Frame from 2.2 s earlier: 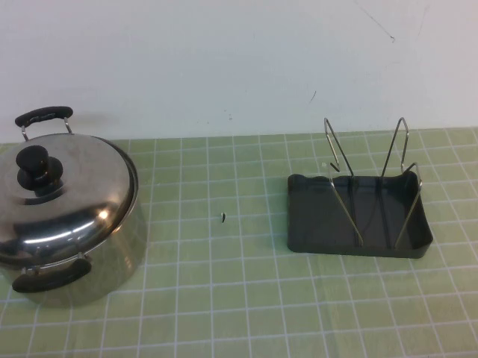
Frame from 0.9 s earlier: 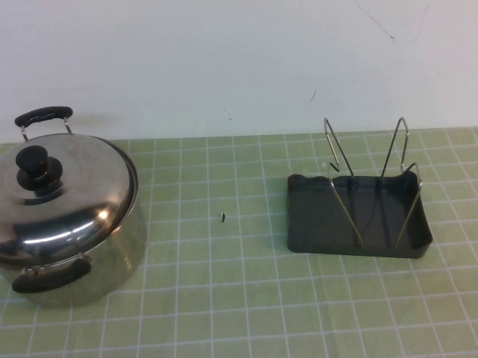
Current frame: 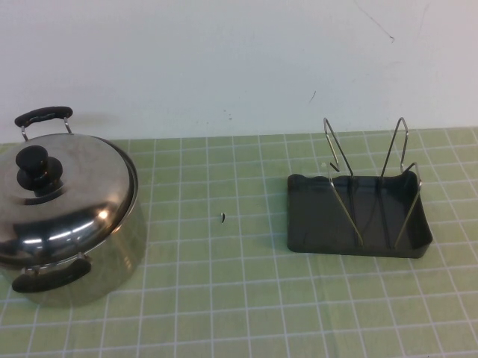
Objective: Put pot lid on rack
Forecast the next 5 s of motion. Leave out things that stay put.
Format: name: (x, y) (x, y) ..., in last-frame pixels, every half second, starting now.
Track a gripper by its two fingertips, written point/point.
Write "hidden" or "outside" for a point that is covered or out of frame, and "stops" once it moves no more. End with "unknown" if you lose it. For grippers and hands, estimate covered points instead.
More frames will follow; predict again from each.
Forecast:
steel pot lid with black knob: (55, 198) (55, 198) (55, 198) (54, 195) (41, 63) (127, 98) (211, 133) (285, 161) (328, 155) (363, 121) (380, 94)
robot's left gripper: outside outside (38, 153)/(81, 149) (43, 138)/(68, 135) outside outside outside/(176, 13) (245, 41)/(271, 68) (269, 60)/(297, 88) (262, 65)/(315, 112) (223, 138)/(225, 140)
robot's right gripper: outside outside outside outside outside outside outside/(477, 159) (432, 179)/(412, 166) (376, 161)/(372, 157) (367, 148)/(368, 146) (407, 48)/(411, 47)

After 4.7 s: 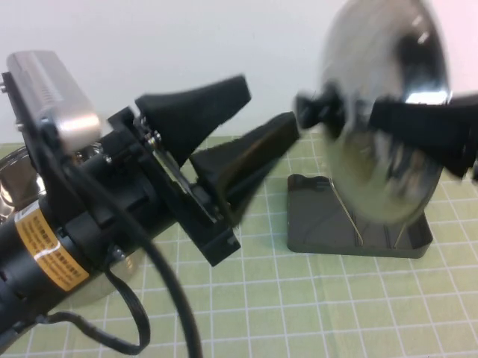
steel pot lid with black knob: (383, 106) (378, 86) (361, 137) (368, 152) (371, 157) stops
robot's left gripper: (254, 88)/(293, 114) (216, 148)/(217, 148) (226, 173)/(227, 174) (227, 175)/(228, 175) (224, 186)/(225, 186) (33, 113)/(34, 114) outside (2, 288)/(2, 288) (58, 324)/(59, 324) (58, 324)/(58, 324) outside
robot's right gripper: (389, 106)/(391, 104) (369, 87)/(373, 87) (350, 136)/(354, 136) (337, 144)/(362, 139) (362, 108)/(404, 96) (406, 82)/(425, 64) outside outside outside outside outside

